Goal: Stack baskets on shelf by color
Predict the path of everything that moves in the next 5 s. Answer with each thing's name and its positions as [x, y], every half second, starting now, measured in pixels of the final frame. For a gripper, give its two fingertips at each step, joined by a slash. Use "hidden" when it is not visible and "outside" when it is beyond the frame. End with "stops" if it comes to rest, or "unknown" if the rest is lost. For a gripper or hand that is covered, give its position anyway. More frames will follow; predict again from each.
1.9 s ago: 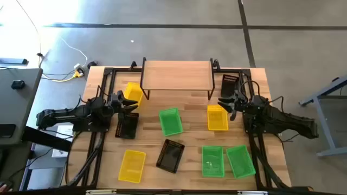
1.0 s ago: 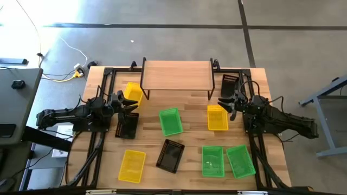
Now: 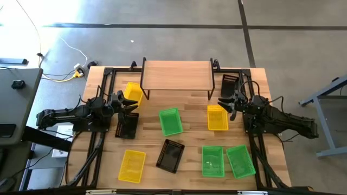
robot's left gripper: [138, 103]/[138, 106] [138, 103]/[138, 106] [138, 102]/[138, 104] [135, 99]/[134, 103] [129, 97]/[128, 102] [128, 113]/[127, 118] [124, 123]/[124, 129] [124, 130]/[122, 136] [124, 134]/[122, 139] [125, 135]/[124, 140] [127, 136]/[126, 141]

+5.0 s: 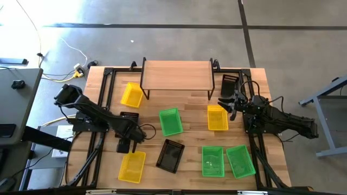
black basket: [127, 125] [127, 125] [136, 127] [152, 98] [148, 56] [151, 65] [153, 70] [153, 72] stops
robot's left gripper: [127, 136]/[126, 141] [127, 139]/[127, 140] [134, 142]/[134, 142] [149, 109]/[149, 109] [148, 71]/[148, 71] [152, 79]/[152, 79] [151, 84]/[151, 84] [151, 84]/[151, 84] [151, 84]/[151, 85] [153, 85]/[153, 89] [160, 82]/[161, 86]

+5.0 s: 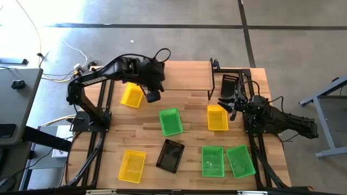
yellow basket: [217, 118] [217, 118] [217, 118] [217, 118] [217, 118] [217, 118] [217, 118] [217, 118] [217, 118] [214, 118] [201, 116]
robot's left gripper: [160, 82]/[161, 86] [163, 98]/[164, 103] [165, 108]/[165, 113] [164, 112]/[165, 117] [164, 115]/[164, 120] [164, 115]/[164, 120] [163, 120]/[163, 124] [160, 119]/[159, 123] [158, 117]/[157, 122] stops
robot's right gripper: [217, 102]/[218, 100] [217, 102]/[218, 100] [219, 99]/[219, 97] [226, 95]/[226, 92] [225, 106]/[226, 104] [224, 115]/[224, 113] [220, 126]/[221, 123] [219, 132]/[219, 129] [218, 133]/[218, 130] [216, 132]/[216, 131] [203, 129]/[203, 129]

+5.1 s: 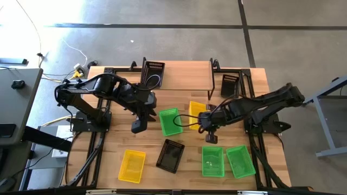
yellow basket: [198, 116] [197, 88] [200, 77] [202, 73] stops
robot's left gripper: [156, 116]/[156, 121] [156, 114]/[157, 118] [156, 114]/[157, 118] [156, 114]/[156, 118] [156, 114]/[156, 118] [156, 114]/[156, 118] [158, 119]/[159, 124] [161, 127]/[161, 132] [164, 135]/[164, 140] [171, 134]/[170, 139] [173, 131]/[173, 135]
robot's right gripper: [201, 128]/[201, 128] [200, 101]/[200, 101] [202, 86]/[202, 86] [203, 87]/[203, 87] [204, 86]/[204, 85] [206, 86]/[207, 82] [204, 91]/[205, 87] [206, 86]/[209, 83] stops

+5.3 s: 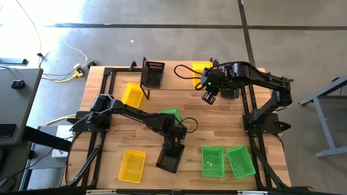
green basket: [171, 122] [170, 121] [173, 124] [176, 119] [176, 97] [176, 77] [177, 73] [177, 73] stops
robot's left gripper: [173, 132]/[173, 136] [171, 130]/[171, 134] [170, 137]/[170, 137] [171, 132]/[171, 133] [168, 106]/[168, 106] [173, 89]/[173, 89] [174, 84]/[174, 84] [174, 85]/[174, 85] [174, 84]/[174, 86] [174, 82]/[175, 85] [173, 85]/[173, 89]
robot's right gripper: [208, 88]/[210, 84] [208, 88]/[210, 84] [208, 88]/[210, 84] [207, 88]/[210, 85] [208, 85]/[211, 82] [209, 80]/[213, 77] [211, 76]/[214, 73] stops

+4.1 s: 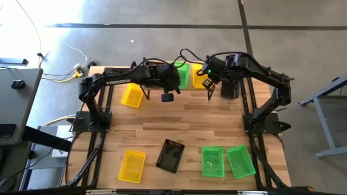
robot's left gripper: [174, 84]/[174, 86] [175, 82]/[175, 85] [170, 85]/[171, 89] [158, 84]/[158, 89] [138, 91]/[139, 96] [132, 103]/[132, 108] [133, 105]/[133, 110] [131, 103]/[131, 107] [131, 104]/[131, 108] [132, 105]/[132, 108] [131, 110]/[131, 111]

